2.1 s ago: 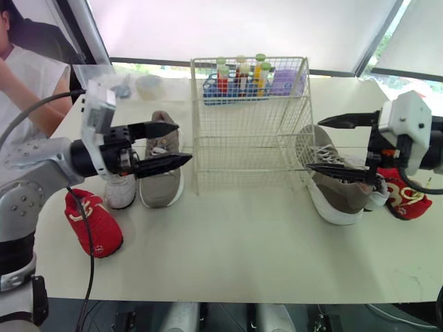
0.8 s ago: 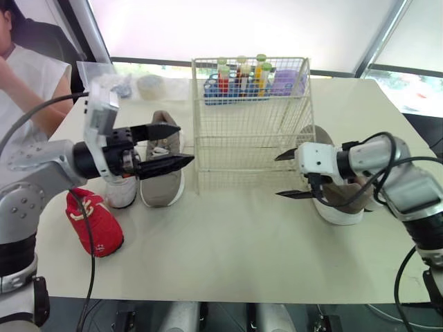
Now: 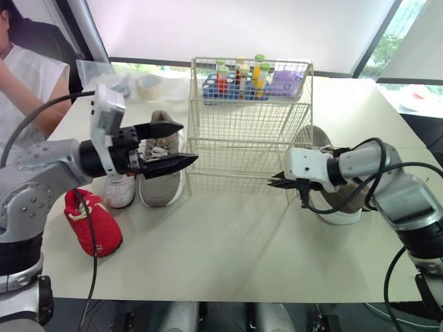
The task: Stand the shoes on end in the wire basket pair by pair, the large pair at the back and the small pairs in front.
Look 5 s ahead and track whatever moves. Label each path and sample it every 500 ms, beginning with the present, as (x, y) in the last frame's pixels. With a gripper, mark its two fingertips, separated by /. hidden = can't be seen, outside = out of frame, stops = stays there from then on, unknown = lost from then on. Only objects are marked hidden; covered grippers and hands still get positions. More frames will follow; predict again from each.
large grey sneaker: (334, 176) (334, 176) (334, 176) (334, 176) (334, 176) (332, 166) (335, 130) (322, 45) (250, 52) (235, 59) (232, 54)
left gripper: (184, 127)/(199, 156) (187, 124)/(202, 154) (194, 121)/(209, 151) (209, 124)/(221, 152) (214, 125)/(224, 154) (210, 126)/(220, 155) (201, 117)/(212, 144) (181, 79)/(191, 96) (166, 62)/(174, 65) (166, 61)/(176, 61) (169, 59)/(179, 54)
right gripper: (271, 177)/(267, 184) (271, 176)/(267, 186) (320, 97)/(300, 140) (349, 157)/(327, 180) (360, 181)/(336, 195) (351, 171)/(341, 180) (361, 135)/(361, 142) (375, 43)/(364, 51) (321, 46)/(309, 64) (305, 55)/(295, 73) (317, 64)/(303, 84)

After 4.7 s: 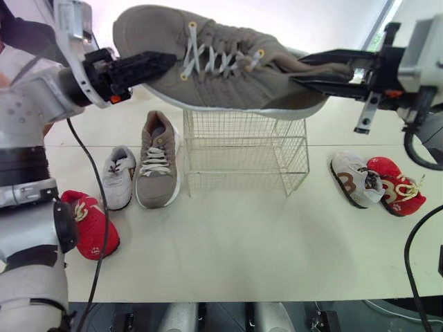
large grey sneaker: (227, 64) (236, 48) (244, 35) (251, 32) (250, 34) (242, 34) (259, 31) (273, 36) (272, 54) (271, 71) (272, 76)
left gripper: (166, 61)/(177, 59) (171, 57)/(180, 51) (176, 54)/(184, 46) (183, 56)/(192, 47) (182, 60)/(190, 52) (181, 71)/(191, 69) (178, 90)/(190, 95) (177, 101)/(189, 109) (179, 100)/(192, 110) (182, 100)/(195, 110) (141, 90)/(162, 100)
right gripper: (298, 59)/(289, 78) (329, 67)/(312, 88) (344, 71)/(322, 89) (295, 59)/(283, 54) (282, 45)/(275, 35) (279, 22)/(273, 12) (292, 13)/(286, 6) (303, 14)/(296, 16) (307, 21)/(296, 39) (311, 28)/(296, 61) (309, 43)/(296, 86)

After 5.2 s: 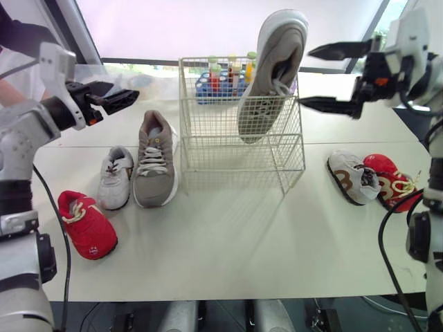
white wire basket: (242, 124) (245, 124) (248, 123) (249, 123) stops
large grey sneaker: (273, 76) (276, 76) (280, 76) (281, 76) (287, 76) (287, 76) (287, 76) (287, 76) (287, 76) (286, 77) (282, 79)
large grey sneaker: (154, 162) (159, 160) (154, 153) (136, 72) (166, 5) (223, 13) (230, 25) (232, 28) (235, 34) (239, 55) (236, 69)
small white shoe: (113, 180) (118, 176) (118, 173) (118, 171) (121, 171) stops
small red shoe: (392, 184) (392, 184) (397, 186) (397, 186) (401, 187) (401, 187) (401, 187) (401, 187) (401, 187) (401, 187) (397, 186)
left gripper: (114, 84)/(140, 93) (147, 129)/(161, 129) (143, 128)/(151, 127) (111, 34)/(120, 32) outside outside outside outside (231, 5)/(241, 2) (224, 24)/(237, 18) (207, 46)/(236, 44)
right gripper: (307, 53)/(296, 101) (280, 52)/(264, 111) (282, 55)/(264, 112) (280, 54)/(261, 111) (279, 51)/(260, 108) (284, 47)/(261, 106) (289, 48)/(265, 108) (293, 50)/(268, 111) (300, 51)/(272, 113) (304, 51)/(275, 112) (294, 45)/(266, 106)

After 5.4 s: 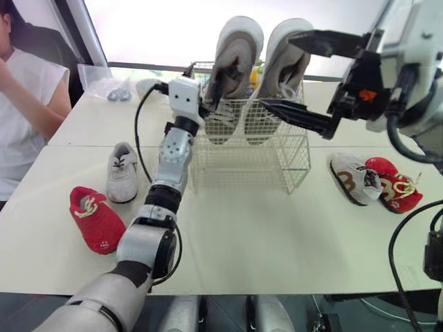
small white shoe: (356, 179) (359, 180) (360, 181) (360, 181) (358, 181) (346, 162) (325, 113) (305, 64) (265, 95) (247, 112) (242, 75)
left gripper: (194, 64)/(235, 65) (181, 93)/(205, 103) (187, 121)/(199, 138) (200, 133)/(210, 153) (208, 131)/(218, 153) (205, 118)/(217, 137) (197, 99)/(208, 109) (188, 80)/(199, 81) (201, 95)/(213, 95) (205, 104)/(218, 104) (197, 75)/(207, 71)
right gripper: (287, 40)/(259, 102) (324, 60)/(301, 107) (370, 120)/(344, 146) (382, 165)/(360, 182) (369, 176)/(351, 195) (354, 162)/(331, 183) (331, 125)/(310, 144) (308, 89)/(289, 105) (300, 104)/(280, 129) (293, 100)/(281, 146) (317, 104)/(303, 136)

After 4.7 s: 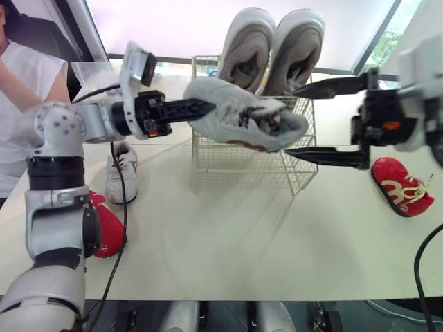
large grey sneaker: (286, 76) (286, 76) (286, 76) (284, 76) (278, 75) stops
large grey sneaker: (239, 75) (239, 75) (239, 75) (237, 75) (231, 75) stops
small white shoe: (245, 116) (247, 66) (254, 51) (264, 56) (287, 70) (293, 93) (283, 113) (278, 120) stops
small white shoe: (123, 174) (123, 174) (123, 174) (121, 174) (116, 176) (114, 176) (114, 176) (114, 176) (114, 176) (116, 175) (120, 141)
small red shoe: (399, 187) (399, 187) hidden hidden (390, 181) stops
left gripper: (205, 106)/(217, 106) (201, 70)/(211, 64) (207, 62)/(216, 54) (202, 76)/(212, 73) (191, 111)/(201, 122) (189, 129)/(200, 148) (192, 127)/(205, 147) (169, 126)/(185, 144) (128, 127)/(151, 142) (106, 142)/(116, 144) (104, 112)/(113, 110)
right gripper: (291, 93)/(284, 151) (302, 90)/(289, 106) (279, 63)/(271, 54) (286, 54)/(281, 49) (302, 59)/(295, 64) (306, 74)/(298, 91) (298, 88)/(285, 116) (296, 91)/(281, 127) (298, 83)/(288, 132) (260, 105)/(257, 158) (250, 110)/(248, 163)

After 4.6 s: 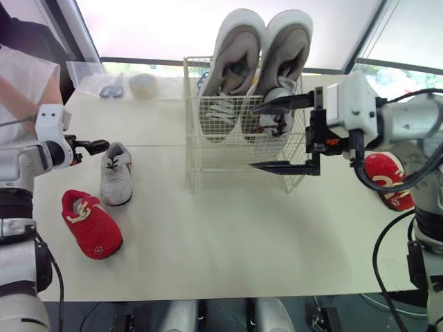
white wire basket: (244, 124) (246, 124) (249, 124) (251, 124) (253, 124) (255, 125) (256, 126) (250, 126) (250, 126) (245, 125) (242, 125)
large grey sneaker: (276, 75) (278, 75) (281, 76) (283, 77) (285, 77) (287, 78) (286, 81) (280, 80) (282, 79) (276, 79) (272, 79)
large grey sneaker: (228, 75) (231, 75) (234, 75) (237, 76) (239, 77) (241, 77) (241, 79) (235, 79) (237, 78) (230, 79) (226, 79)
small white shoe: (116, 174) (121, 132) (126, 90) (168, 66) (223, 63) (230, 101) (232, 121) (229, 127) (230, 126) (225, 126) (222, 126)
small red shoe: (390, 181) (392, 182) (394, 184) (396, 185) (398, 186) (399, 187) (398, 187) (393, 184) (396, 185) (390, 182) (385, 179)
left gripper: (102, 145)/(109, 145) (104, 104)/(113, 101) (106, 62)/(117, 58) (146, 40)/(159, 35) (201, 41)/(215, 39) (214, 74)/(226, 86) (205, 95)/(229, 112) (187, 114)/(216, 128) (186, 130)/(203, 151) (202, 142)/(210, 170) (207, 145)/(215, 175)
right gripper: (251, 111)/(248, 165) (250, 110)/(247, 163) (249, 108)/(246, 161) (253, 106)/(249, 158) (259, 104)/(254, 155) (262, 105)/(256, 156) (264, 104)/(257, 155) (267, 104)/(258, 154) (324, 100)/(302, 138) (402, 142)/(370, 159) (410, 176)/(387, 184)

